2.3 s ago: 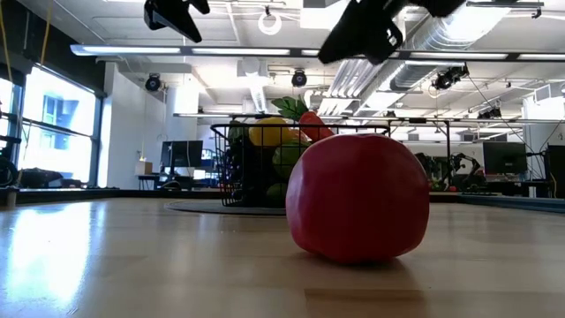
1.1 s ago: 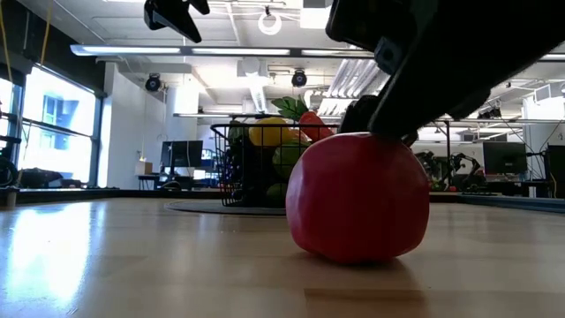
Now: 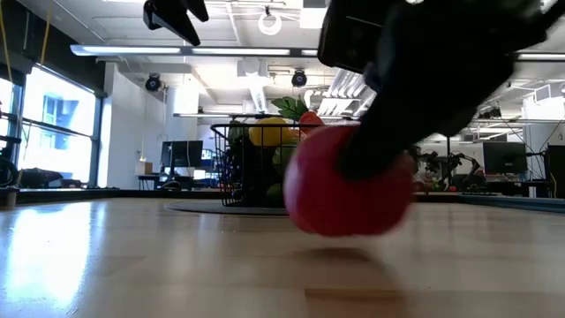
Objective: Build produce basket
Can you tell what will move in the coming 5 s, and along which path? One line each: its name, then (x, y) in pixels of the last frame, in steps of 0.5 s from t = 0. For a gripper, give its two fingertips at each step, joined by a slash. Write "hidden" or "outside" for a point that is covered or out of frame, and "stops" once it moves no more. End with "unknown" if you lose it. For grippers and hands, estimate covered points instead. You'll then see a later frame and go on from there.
red apple: (349, 180) (330, 132) (311, 83) (330, 88) (336, 102) (348, 115) (359, 129) stops
robot's left gripper: (202, 46)/(212, 25) (204, 45)/(210, 28) (204, 45)/(210, 28) (204, 45)/(207, 29) (192, 53)/(195, 42) (171, 73)/(189, 61) (121, 100)/(151, 92) (42, 122)/(94, 124) outside/(39, 153) outside/(2, 176) outside/(4, 225)
robot's right gripper: (347, 179)/(330, 206) (274, 110)/(284, 137) (295, 79)/(310, 95) (319, 87)/(335, 98) (323, 98)/(338, 108) (328, 104)/(342, 112) (325, 102)/(341, 117) (325, 101)/(341, 119) (325, 101)/(340, 118) (325, 101)/(339, 117) (317, 92)/(332, 110)

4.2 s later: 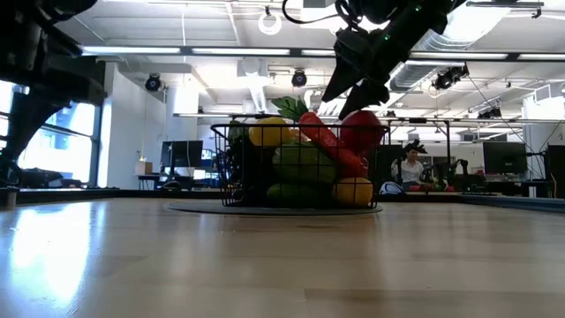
orange carrot: hidden hidden hidden (4, 197) (81, 164) (176, 120) (233, 93) (248, 107) (256, 128) (262, 146) (262, 146)
yellow lemon: (269, 133) (269, 133) (269, 133) (269, 133) (269, 133) (269, 133) (269, 133) (259, 146) (247, 161) (237, 173) (237, 173)
robot's left gripper: outside/(28, 161) outside outside/(0, 226) outside (72, 188)/(80, 188) (174, 135)/(179, 134) (238, 104)/(242, 102) (253, 119)/(256, 117) (254, 133)/(261, 128) (247, 108)/(256, 101) (241, 82)/(247, 69)
robot's right gripper: (325, 101)/(340, 118) (323, 99)/(338, 116) (316, 92)/(332, 110) (316, 94)/(334, 111) (316, 94)/(335, 112) (314, 92)/(336, 112) (315, 94)/(342, 112) (313, 92)/(340, 111) (313, 92)/(340, 111) (311, 88)/(336, 109) (296, 49)/(315, 80)

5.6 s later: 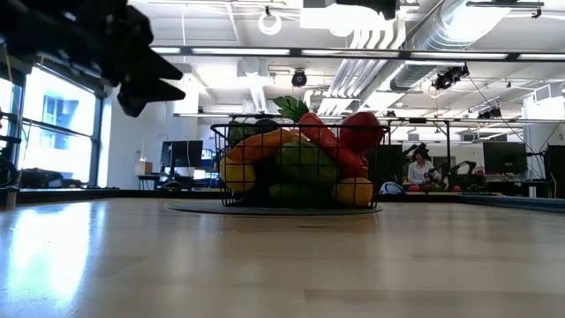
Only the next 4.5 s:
robot's left gripper: (196, 95)/(197, 79) (172, 88)/(167, 69) (166, 89)/(160, 73) (166, 85)/(158, 71) stops
robot's right gripper: outside/(333, 4) outside outside outside/(427, 34) (428, 52)/(428, 86) (431, 71)/(430, 103) (433, 80)/(432, 113) stops

